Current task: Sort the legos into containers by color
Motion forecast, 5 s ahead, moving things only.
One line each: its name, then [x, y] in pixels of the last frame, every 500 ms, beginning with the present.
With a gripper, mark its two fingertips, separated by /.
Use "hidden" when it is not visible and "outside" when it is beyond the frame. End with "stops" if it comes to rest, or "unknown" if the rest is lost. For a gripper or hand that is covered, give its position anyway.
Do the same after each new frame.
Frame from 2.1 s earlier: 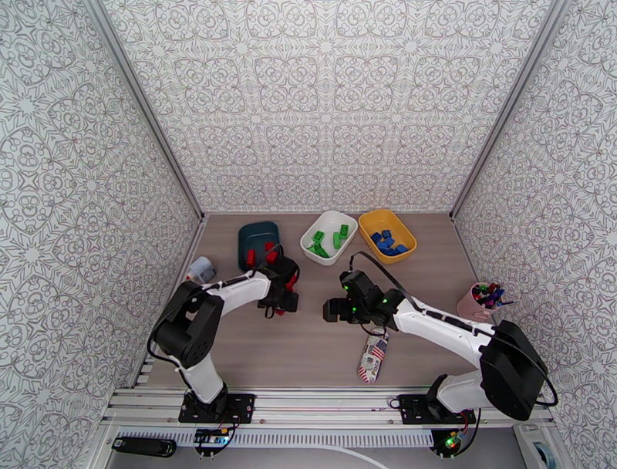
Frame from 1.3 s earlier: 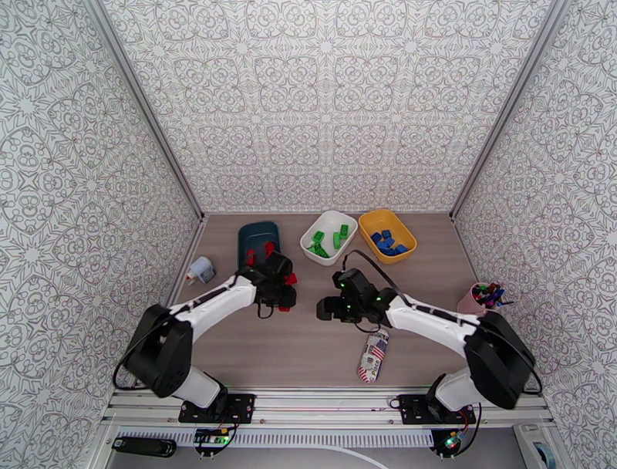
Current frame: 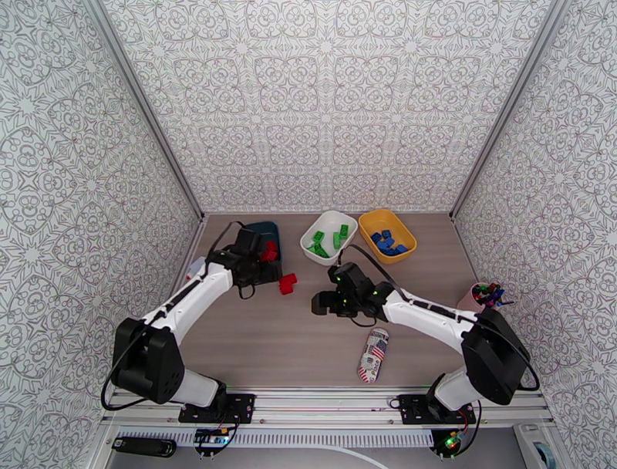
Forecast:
red lego brick: [286, 289] hidden hidden [287, 291] [290, 288] [260, 257] hidden [259, 254] stops
left gripper: [253, 282]/[277, 278] [268, 298]/[296, 295] [274, 296]/[298, 293] [279, 291]/[296, 288] [281, 289]/[297, 287] [254, 259]/[271, 256] [263, 269]/[288, 267] [287, 278]/[309, 287] [291, 273]/[310, 284] [290, 278]/[304, 286] [287, 286]/[300, 291]
right gripper: [312, 309]/[314, 299] [320, 314]/[322, 305] [324, 315]/[326, 305] [324, 313]/[326, 304] [313, 310]/[314, 300] [297, 294]/[299, 285] [312, 303]/[314, 293] [328, 314]/[330, 305] [337, 319]/[339, 309] stops

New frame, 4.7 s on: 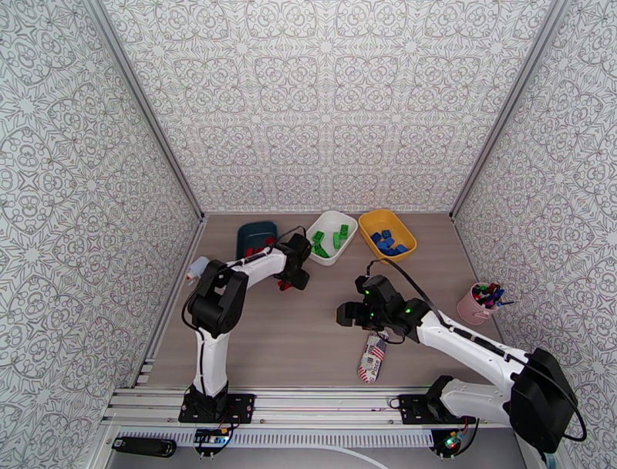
red lego brick: [286, 284] [290, 294] [279, 277] [268, 259] [267, 254] stops
left gripper: [288, 280]/[302, 288] [285, 291]/[298, 294] [273, 275]/[285, 275] [260, 259]/[273, 256] [246, 250]/[259, 245] [232, 243]/[246, 236] [198, 277]/[239, 271] [200, 285]/[238, 278] [202, 278]/[239, 271] stops
right gripper: [337, 319]/[339, 309] [336, 319]/[338, 309] [318, 303]/[320, 293] [299, 286]/[301, 277] [329, 280]/[333, 271] [372, 277]/[378, 267] [401, 276]/[445, 280] [407, 273]/[450, 279] [405, 268]/[445, 274] stops

